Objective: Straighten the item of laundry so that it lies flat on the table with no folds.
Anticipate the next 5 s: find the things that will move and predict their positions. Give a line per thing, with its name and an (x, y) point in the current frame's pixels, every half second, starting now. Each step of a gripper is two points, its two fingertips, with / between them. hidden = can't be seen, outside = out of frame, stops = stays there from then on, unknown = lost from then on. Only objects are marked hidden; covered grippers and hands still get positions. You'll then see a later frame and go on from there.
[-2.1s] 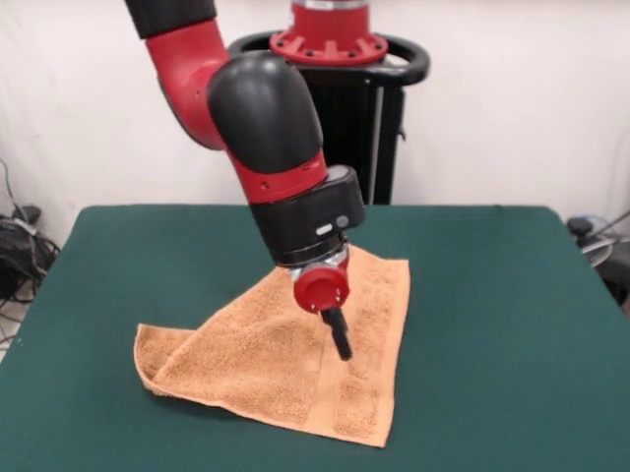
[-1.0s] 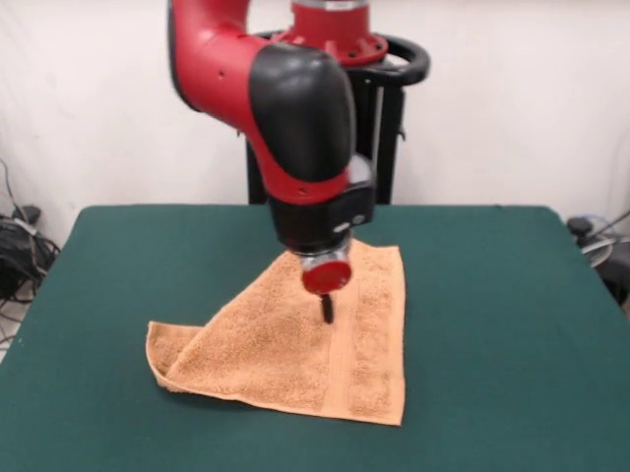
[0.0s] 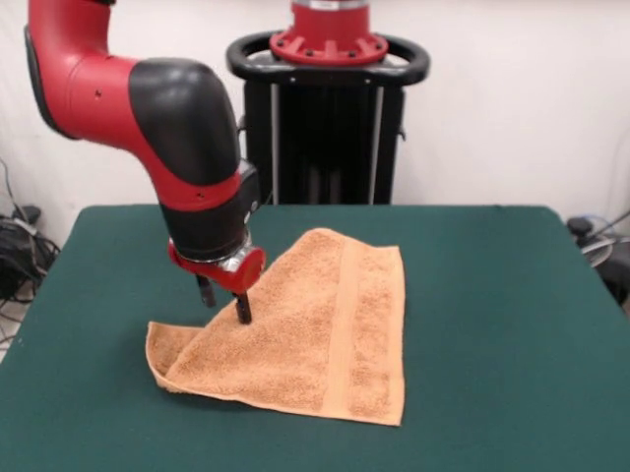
orange towel: (302, 335) (307, 344) stops
gripper: (244, 314)/(220, 302) (264, 338)/(236, 330) (269, 343)/(241, 337) (262, 326)/(236, 320) (269, 329)/(242, 324) (271, 327)/(244, 322) (237, 327)/(210, 322) (165, 331)/(135, 323) (127, 331)/(96, 321) (123, 346)/(91, 337) (131, 361)/(101, 351)

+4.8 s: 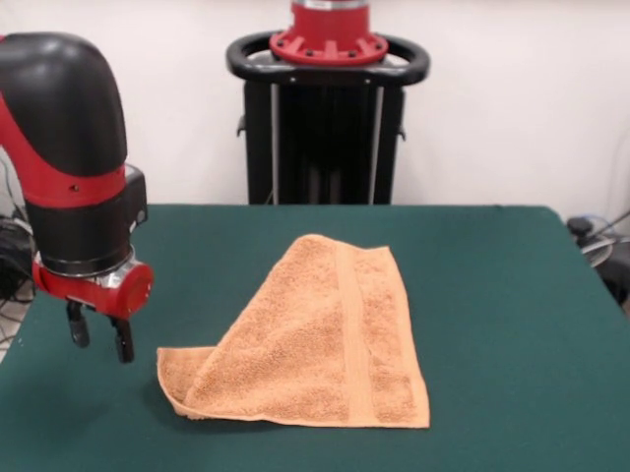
gripper: (125, 356)/(94, 347) (144, 360)/(116, 351) (188, 335)/(163, 327) (214, 324)/(190, 316) (236, 314)/(212, 306) (271, 299)/(250, 291) (282, 282)/(261, 275) (250, 318)/(227, 311) (232, 348)/(204, 340) (230, 342)/(202, 334) (226, 341)/(198, 333)

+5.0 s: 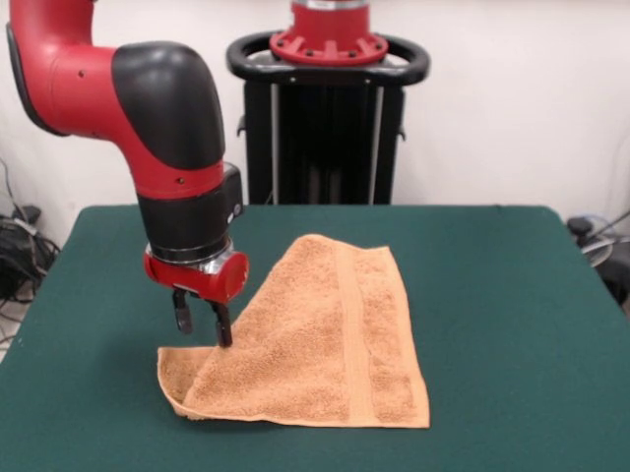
gripper: (226, 341)/(198, 333) (194, 338)/(168, 329) (163, 344)/(138, 333) (148, 350)/(124, 339) (148, 350)/(124, 339) (161, 349)/(138, 339) (175, 341)/(154, 331) (195, 340)/(174, 331) (211, 339)/(189, 331) (217, 337)/(195, 329) (217, 337)/(195, 329)

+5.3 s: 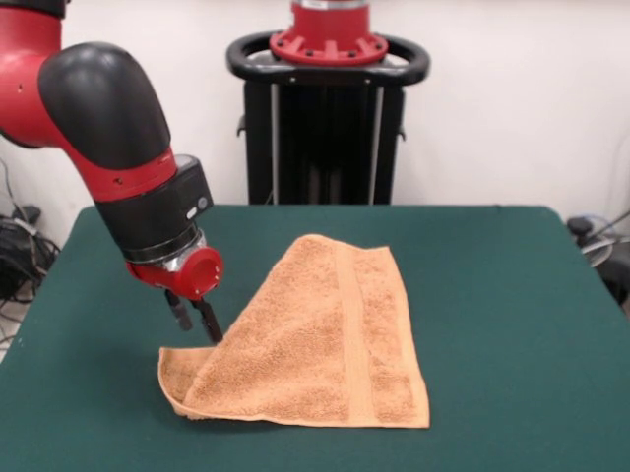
gripper: (219, 337)/(197, 329) (214, 343)/(190, 335) (206, 348)/(180, 341) (185, 354)/(160, 346) (152, 368)/(131, 359) (155, 376)/(133, 368) (162, 381)/(138, 373) (163, 381)/(139, 373) (158, 382)/(158, 382) (157, 386)/(157, 386) (122, 395)/(122, 395)

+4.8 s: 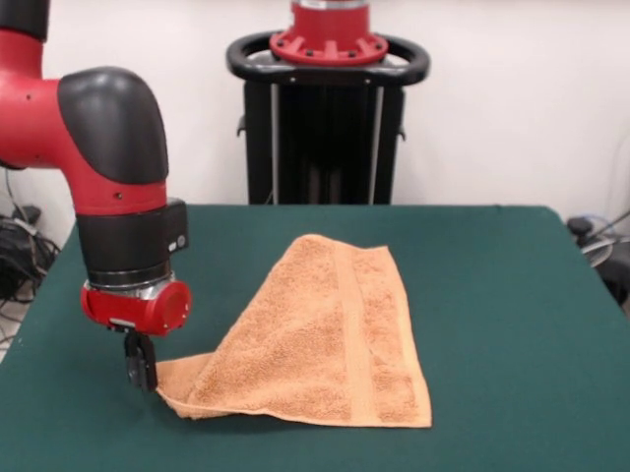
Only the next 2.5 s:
gripper: (153, 386)/(153, 386) (100, 407)/(100, 407) (69, 427)/(65, 426) (63, 443)/(34, 439) (59, 446)/(30, 442) (112, 402)/(82, 400)

